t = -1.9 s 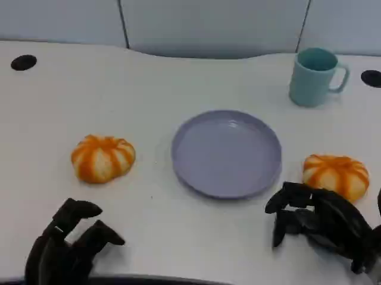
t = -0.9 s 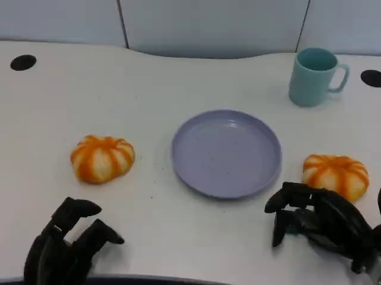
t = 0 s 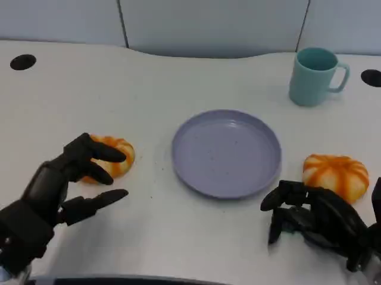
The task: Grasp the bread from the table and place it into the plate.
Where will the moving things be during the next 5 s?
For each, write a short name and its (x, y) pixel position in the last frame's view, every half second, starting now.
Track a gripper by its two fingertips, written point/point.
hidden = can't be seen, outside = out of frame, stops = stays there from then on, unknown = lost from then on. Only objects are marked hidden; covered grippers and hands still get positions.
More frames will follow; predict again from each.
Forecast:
orange striped bread roll: (103, 159) (103, 159) (103, 159) (103, 159) (103, 159) (103, 159) (106, 164) (110, 166) (125, 130) (159, 99) (200, 101)
left gripper: (127, 192)/(125, 158) (114, 177)/(121, 112) (102, 178)/(108, 110) (106, 182)/(105, 126) (109, 191)/(109, 141) (106, 200)/(109, 148) (108, 195)/(113, 151) (110, 192)/(116, 153) (122, 157)/(128, 118) (151, 128)/(161, 88) (186, 128)/(202, 90)
right gripper: (270, 243)/(261, 208) (274, 243)/(266, 208) (274, 242)/(266, 208) (274, 243)/(265, 209) (273, 245)/(266, 211) (271, 249)/(267, 215) (271, 251)/(268, 216) (272, 250)/(269, 214) (272, 247)/(268, 211) (270, 244)/(267, 209) (269, 245)/(265, 209)

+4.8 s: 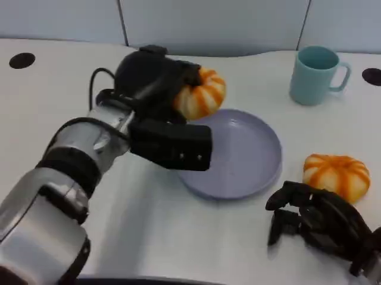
orange striped bread roll: (196, 93) (205, 113) (215, 133) (221, 143) (222, 138) (218, 140) (211, 148) stops
left gripper: (182, 121)/(198, 83) (191, 138)/(209, 102) (200, 154)/(220, 121) (205, 163)/(226, 134) (205, 162)/(225, 135) (204, 165)/(223, 137) (201, 171)/(221, 139) (200, 172)/(226, 129) (197, 167)/(219, 117) (194, 173)/(210, 124) (196, 168)/(204, 120)
right gripper: (270, 244)/(266, 208) (268, 246)/(264, 210) (266, 248)/(261, 212) (264, 249)/(259, 213) (263, 249)/(259, 212) (263, 248)/(258, 212) (263, 248)/(258, 212) (263, 249)/(257, 213) (263, 249)/(258, 212) stops

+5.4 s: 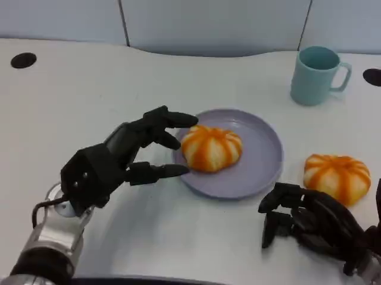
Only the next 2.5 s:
left gripper: (189, 170)/(198, 121) (167, 194)/(171, 141) (151, 199)/(141, 161) (136, 209)/(117, 180) (123, 230)/(102, 199) (121, 239)/(99, 208)

